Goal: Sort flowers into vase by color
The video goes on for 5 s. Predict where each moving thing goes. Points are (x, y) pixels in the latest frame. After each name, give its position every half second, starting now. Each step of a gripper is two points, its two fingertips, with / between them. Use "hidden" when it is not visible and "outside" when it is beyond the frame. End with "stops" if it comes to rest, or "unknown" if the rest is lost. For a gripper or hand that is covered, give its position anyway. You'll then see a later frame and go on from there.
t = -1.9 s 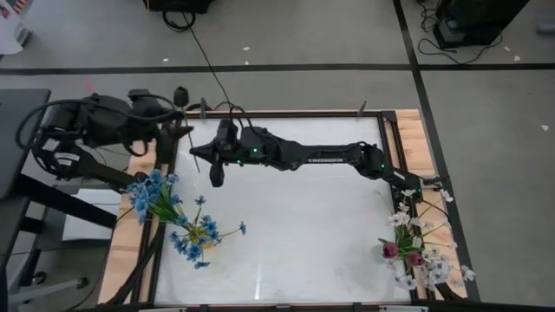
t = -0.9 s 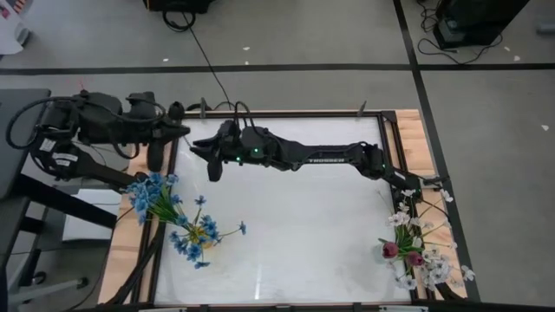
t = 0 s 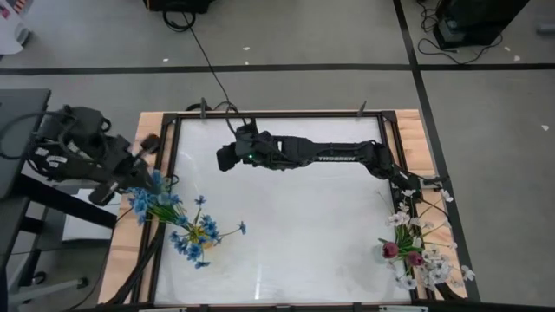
dark tulip: (158, 159) (169, 179) (176, 186) (176, 186) (176, 185) (175, 185) (175, 184) (176, 188) (180, 201) (177, 203) (175, 205)
robot's left gripper: (160, 190)/(160, 191) (162, 210)/(162, 210) (166, 215)/(166, 215) (165, 216)/(165, 216) (165, 216)/(164, 216) (165, 214)/(165, 215) (167, 213)/(167, 213) (165, 215)/(165, 216) (168, 232)/(167, 232) (185, 223)/(171, 233) (180, 214)/(167, 225)
robot's right gripper: (224, 147)/(231, 144) (226, 155)/(234, 153) (226, 158)/(234, 155) (225, 159)/(233, 157) stops

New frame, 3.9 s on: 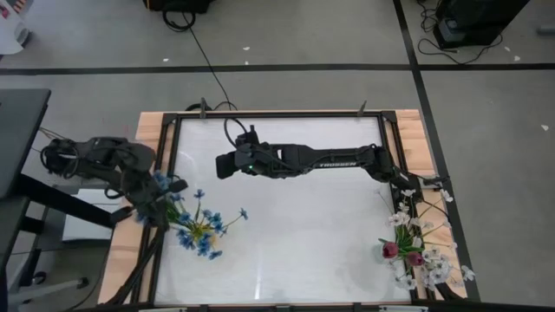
dark tulip: (180, 200) (178, 202) (175, 204) (173, 206) (171, 220) (168, 221) (164, 221) stops
robot's left gripper: (167, 230)/(166, 230) (183, 224)/(172, 232) (183, 214)/(169, 226) (171, 231)/(171, 232) (185, 234)/(185, 234) (188, 227)/(178, 236) (175, 210)/(156, 228) (169, 159)/(161, 176) (145, 116)/(145, 117) (177, 130)/(177, 130) (202, 126)/(202, 126)
robot's right gripper: (222, 155)/(230, 153) (221, 159)/(229, 156) (221, 159)/(229, 156) (221, 161)/(228, 158) (221, 164)/(228, 160) (219, 169)/(227, 165) (209, 170)/(217, 165) (215, 152)/(222, 144) (274, 132)/(274, 130) (321, 132)/(321, 132) (336, 157)/(335, 156)

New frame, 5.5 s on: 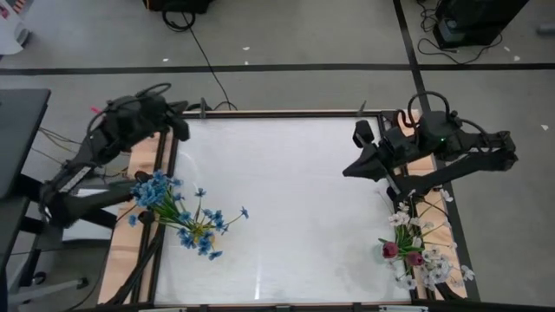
robot's left gripper: (189, 102)/(189, 102) (189, 120)/(189, 120) (203, 138)/(203, 138) (218, 156)/(218, 156) (221, 182)/(221, 182) (217, 179)/(217, 179) (213, 184)/(213, 184) (214, 183)/(214, 183) stops
robot's right gripper: (344, 174)/(343, 174) (346, 174)/(346, 174) (346, 153)/(346, 152) (343, 162)/(343, 162) (330, 179)/(330, 178) (342, 170)/(342, 170) (341, 175)/(341, 174) (346, 171)/(346, 171) (343, 173)/(343, 173) (341, 177)/(341, 176) (340, 178)/(340, 177)

